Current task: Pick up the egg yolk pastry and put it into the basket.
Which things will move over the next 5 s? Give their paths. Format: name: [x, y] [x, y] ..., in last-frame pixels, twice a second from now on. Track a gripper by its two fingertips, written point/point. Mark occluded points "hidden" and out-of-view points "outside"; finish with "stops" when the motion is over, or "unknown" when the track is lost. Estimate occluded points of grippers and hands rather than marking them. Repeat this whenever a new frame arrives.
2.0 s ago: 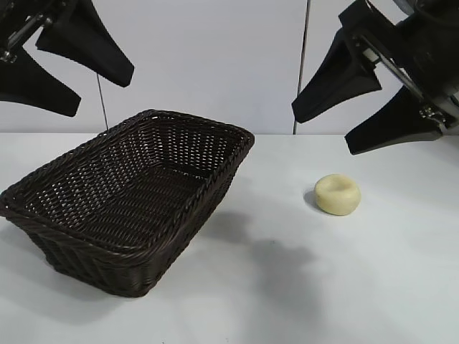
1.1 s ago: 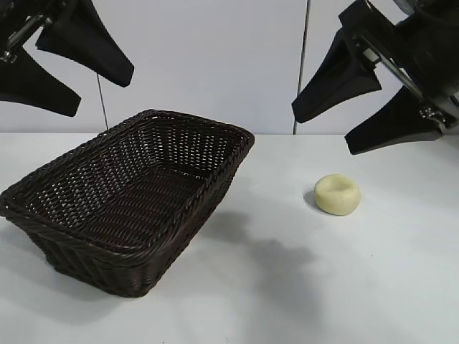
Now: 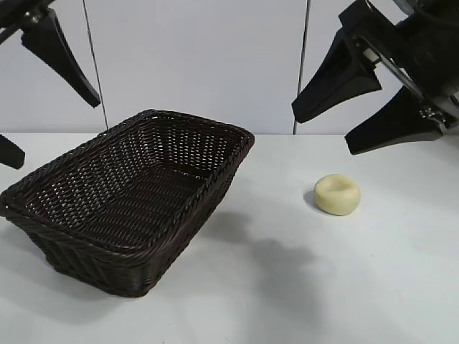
dark brown wicker basket: [129, 201] [129, 201] [129, 201] [129, 201] [142, 200] [136, 189] [176, 160] [195, 167] [195, 178] [195, 203] [195, 209]
left gripper: [97, 103]/[21, 161] [65, 105]/[0, 163] [70, 163]/[6, 212] [95, 222]/[33, 274] [78, 231]/[57, 257] [56, 212]/[45, 236] [75, 181]/[62, 192] [97, 171]/[83, 178] [103, 176]/[90, 182] [108, 197]/[94, 202] [125, 193]/[76, 203]

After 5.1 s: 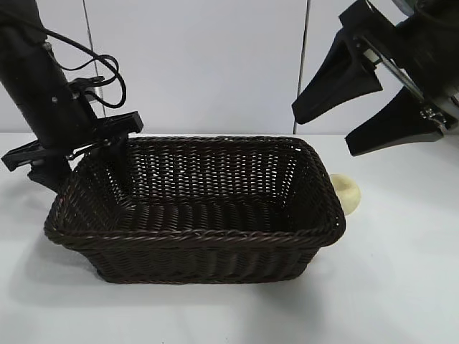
left gripper: [128, 192]/[72, 203] [109, 153]/[48, 163] [61, 123]/[1, 120] outside outside outside outside outside outside outside outside
right gripper: [296, 116]/[349, 148] [296, 116]/[349, 148] [296, 116]/[349, 148] [296, 116]/[349, 148] [296, 117]/[349, 148] [296, 118]/[349, 150] [296, 118]/[349, 150] [296, 119]/[349, 150] [302, 113]/[357, 143] [318, 99]/[377, 123] [331, 119]/[387, 141]

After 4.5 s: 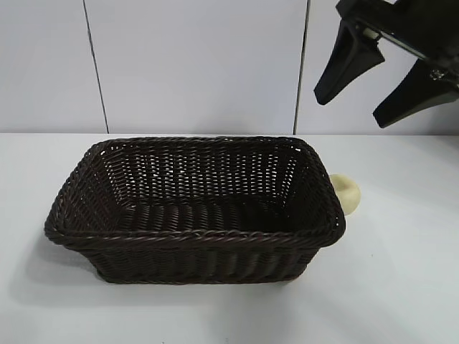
pale yellow egg yolk pastry: [337, 194] [337, 194] [337, 194] [337, 194] [339, 195] [348, 145] [337, 90] [225, 93] [154, 111] [164, 192] [169, 216]
right gripper: [319, 99]/[378, 122] [332, 119]/[388, 142] [344, 140]/[398, 163] [345, 164]/[389, 185] [340, 188]/[361, 201] [352, 137]/[364, 142] [340, 78]/[353, 82] [227, 81]/[240, 85] [156, 101]/[170, 104] [159, 176]/[180, 181] [152, 173]/[198, 188]

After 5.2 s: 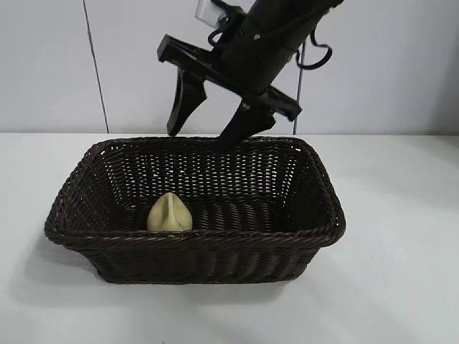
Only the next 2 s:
right gripper: [172, 133]/[217, 149] [299, 126]/[343, 134] [418, 120]/[458, 120] outside outside

